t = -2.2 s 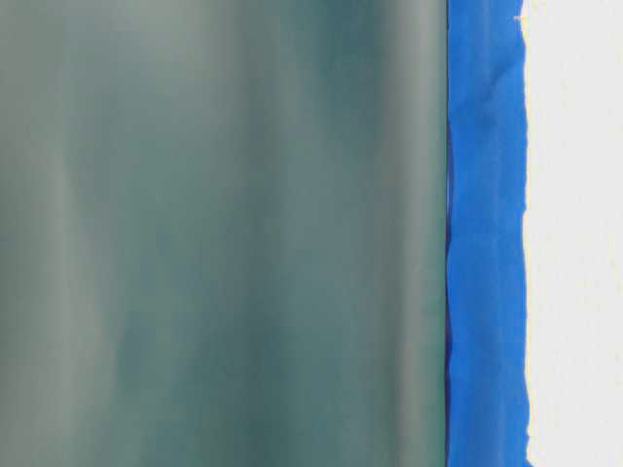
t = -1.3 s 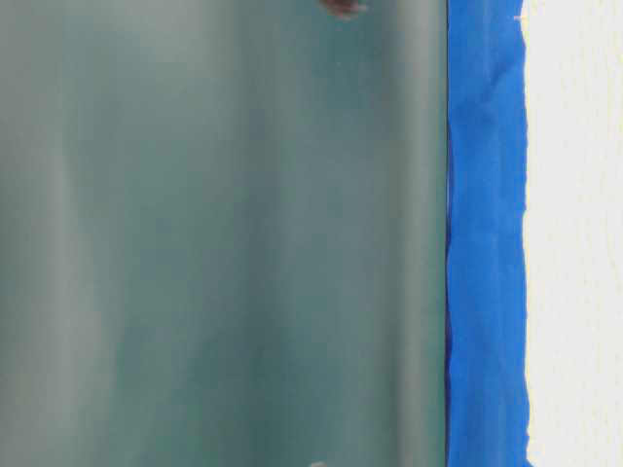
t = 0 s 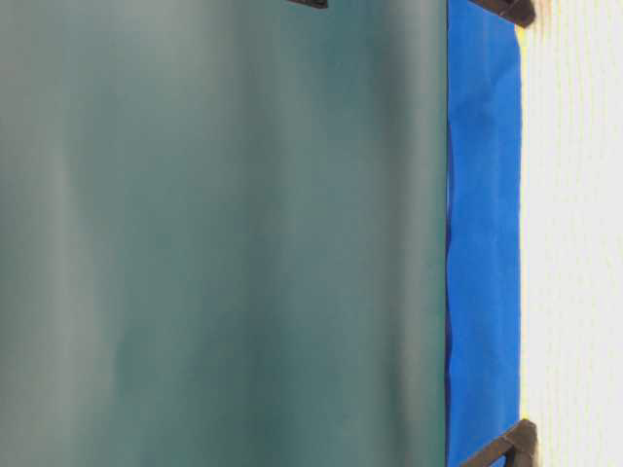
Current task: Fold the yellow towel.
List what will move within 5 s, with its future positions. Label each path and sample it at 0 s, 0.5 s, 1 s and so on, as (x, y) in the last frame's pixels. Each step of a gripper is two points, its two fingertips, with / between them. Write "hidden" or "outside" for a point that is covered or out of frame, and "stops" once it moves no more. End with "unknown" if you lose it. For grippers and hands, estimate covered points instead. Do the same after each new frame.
yellow checked towel: (573, 233) (569, 232) (565, 231) (565, 230) (583, 231) (601, 232) (614, 233) (614, 233) (614, 233) (612, 234) (602, 236)
left gripper: (526, 421)/(533, 427) (519, 431)/(528, 438) (512, 440)/(523, 448) (506, 448)/(519, 456) outside outside outside outside outside outside outside
right gripper: (525, 26)/(533, 18) (513, 18)/(521, 11) (501, 9)/(509, 5) (492, 2)/(499, 0) outside outside outside outside outside outside outside

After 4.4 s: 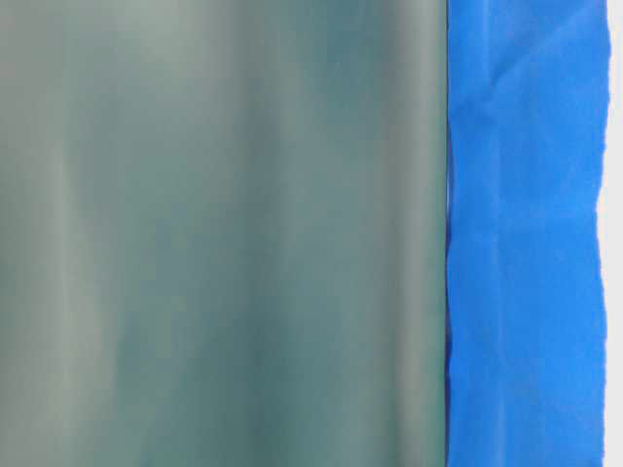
yellow checked towel: (614, 233) (605, 236) (595, 238) (546, 235) (517, 235) (523, 206) (545, 155) (521, 86) (531, 77) (554, 53) (550, 156)
left gripper: outside outside outside outside outside outside (484, 109)/(510, 123) (477, 0)/(516, 0) (467, 0)/(506, 0) (487, 15)/(521, 18) (621, 120)/(621, 143)
right gripper: outside outside outside outside (386, 10)/(396, 6) (373, 57)/(384, 52) (351, 137)/(363, 129) (355, 165)/(366, 157) (366, 139)/(378, 131) (370, 149)/(381, 141) (408, 220)/(420, 211)

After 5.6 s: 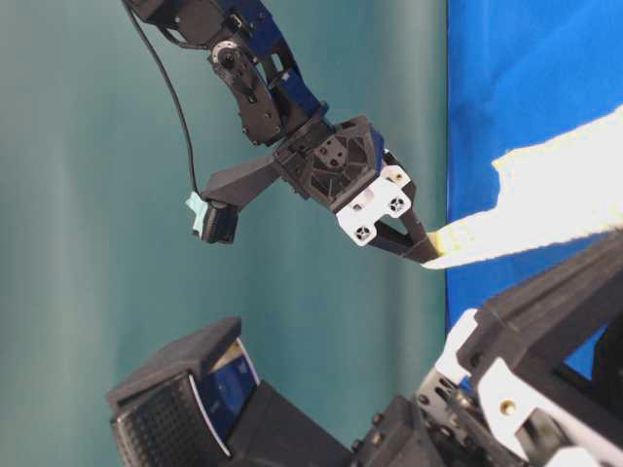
yellow checked towel: (560, 195) (558, 220) (558, 229) (559, 229) (559, 229) (559, 229) (558, 228) (555, 228) (553, 227) (550, 226) (546, 226)
left gripper: (621, 224)/(621, 248) outside outside outside (432, 436)/(444, 447) (440, 369)/(449, 378) (450, 302)/(458, 308) (459, 295)/(467, 302) (469, 289)/(477, 295) (476, 286)/(484, 292) (474, 290)/(484, 297)
right gripper: (427, 263)/(439, 254) (433, 253)/(443, 245) (419, 172)/(429, 164) (396, 80)/(407, 71) (395, 83)/(407, 74) (433, 126)/(443, 118) (468, 163)/(478, 155) (472, 167)/(482, 160) (475, 172)/(485, 164) (477, 174)/(487, 166) (473, 169)/(483, 160)

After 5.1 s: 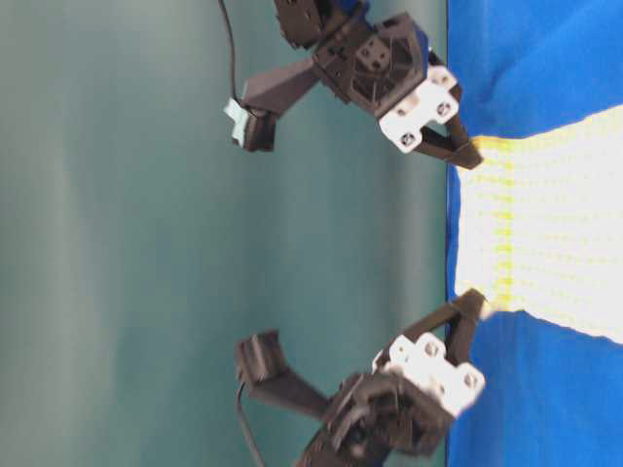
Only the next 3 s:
yellow checked towel: (546, 226) (568, 224) (589, 222) (601, 221) stops
left gripper: (474, 291)/(484, 298) (553, 328)/(566, 337) (597, 370)/(602, 395) (621, 386)/(621, 428) (585, 402)/(589, 440) (515, 452)/(526, 463) outside
right gripper: (472, 168)/(483, 160) (523, 140)/(535, 128) (586, 110)/(591, 93) (621, 84)/(621, 61) (584, 61)/(600, 32) (513, 38)/(557, 10) outside

